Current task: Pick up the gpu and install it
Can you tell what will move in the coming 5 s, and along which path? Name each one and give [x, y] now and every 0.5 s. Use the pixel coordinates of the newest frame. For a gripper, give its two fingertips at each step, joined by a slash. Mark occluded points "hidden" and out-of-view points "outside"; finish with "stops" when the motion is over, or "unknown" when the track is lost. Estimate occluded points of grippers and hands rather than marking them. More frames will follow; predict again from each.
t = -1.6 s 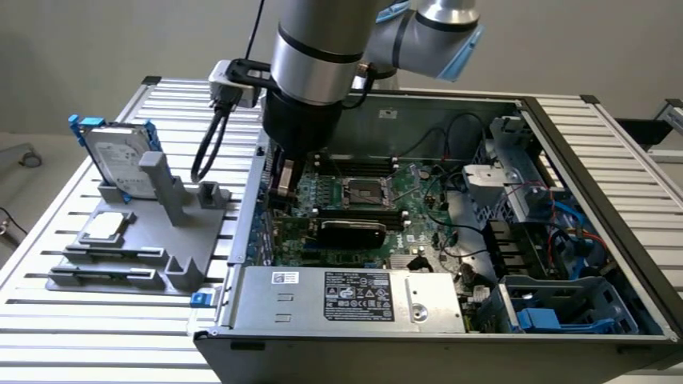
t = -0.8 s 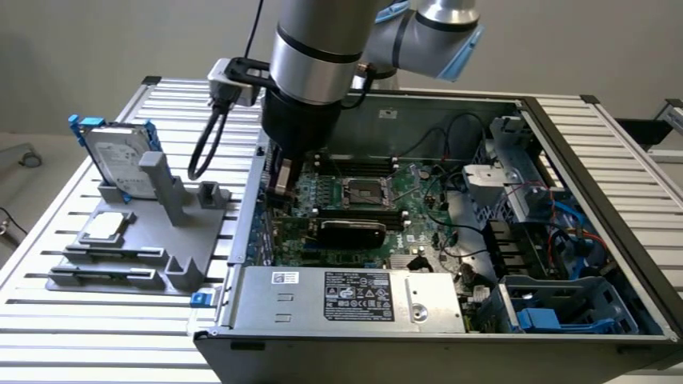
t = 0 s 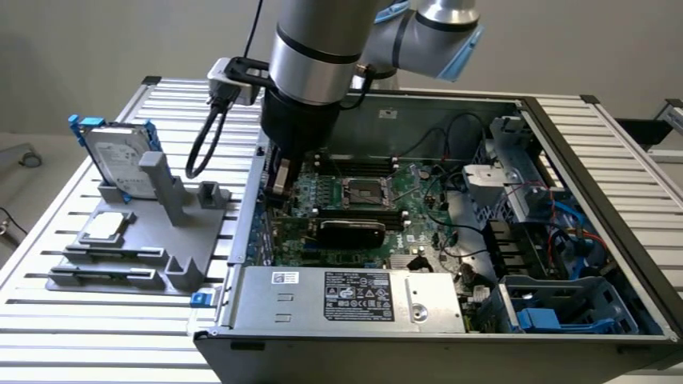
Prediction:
gripper: [277, 204]/[277, 204] [277, 206]/[277, 206] [277, 206]/[277, 206] [277, 200]/[277, 201] [284, 200]/[284, 200] [297, 201]/[297, 201] [311, 202]/[311, 202] [318, 202]/[318, 202] [322, 201]/[322, 202] stops

